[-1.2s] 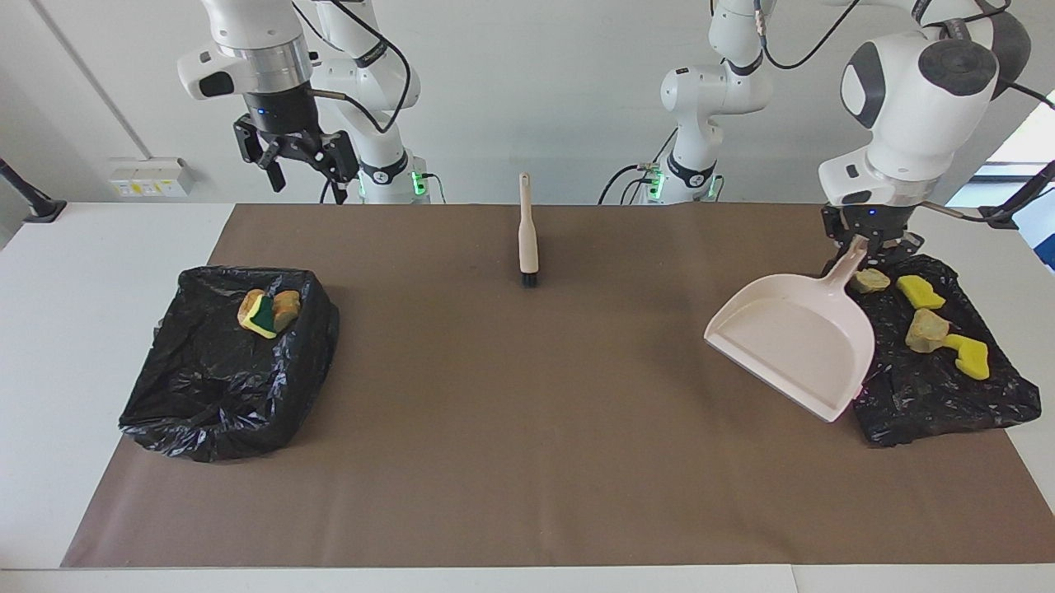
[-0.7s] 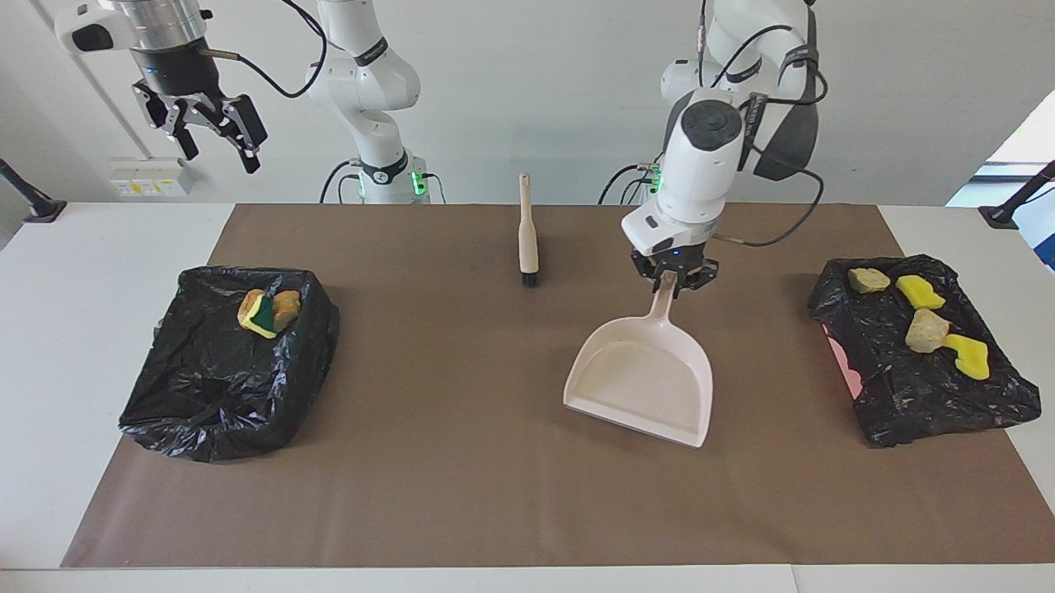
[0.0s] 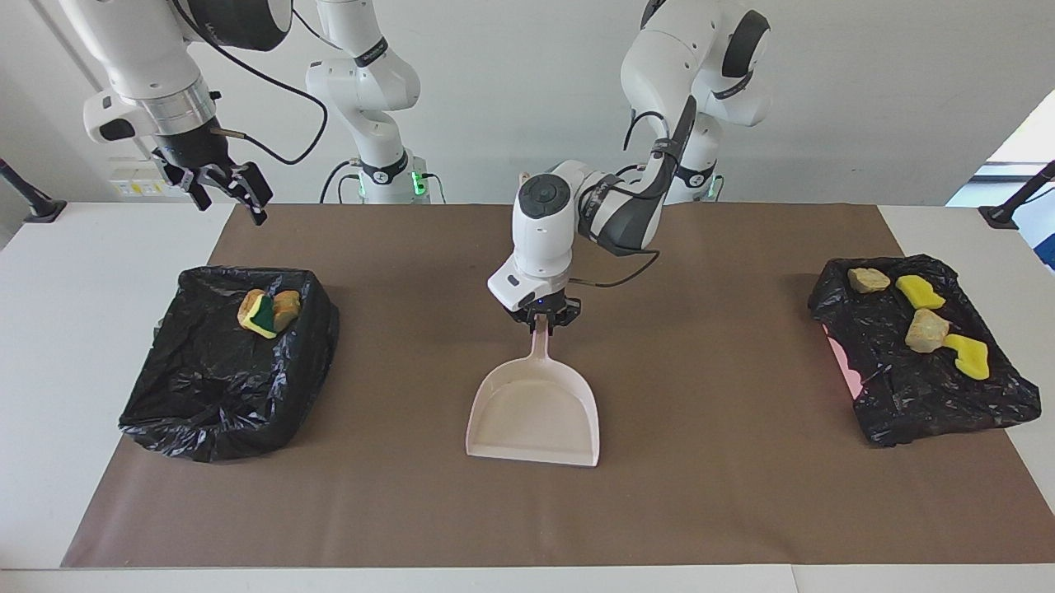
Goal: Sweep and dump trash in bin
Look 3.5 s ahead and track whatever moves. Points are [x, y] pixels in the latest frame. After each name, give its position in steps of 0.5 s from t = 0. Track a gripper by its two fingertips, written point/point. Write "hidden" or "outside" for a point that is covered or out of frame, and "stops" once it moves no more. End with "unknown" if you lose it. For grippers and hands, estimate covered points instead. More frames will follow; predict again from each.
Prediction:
robot's left gripper: [537, 329]/[552, 331] [529, 343]/[546, 343] [531, 334]/[579, 335] [657, 291]/[710, 296] [763, 230]/[822, 239] [803, 179]/[867, 188] [830, 185]/[895, 192] [827, 182]/[891, 189]
robot's right gripper: [208, 207]/[260, 221] [186, 181]/[241, 192] [193, 189]/[250, 198] [204, 188]/[262, 194] [211, 184]/[269, 190] stops

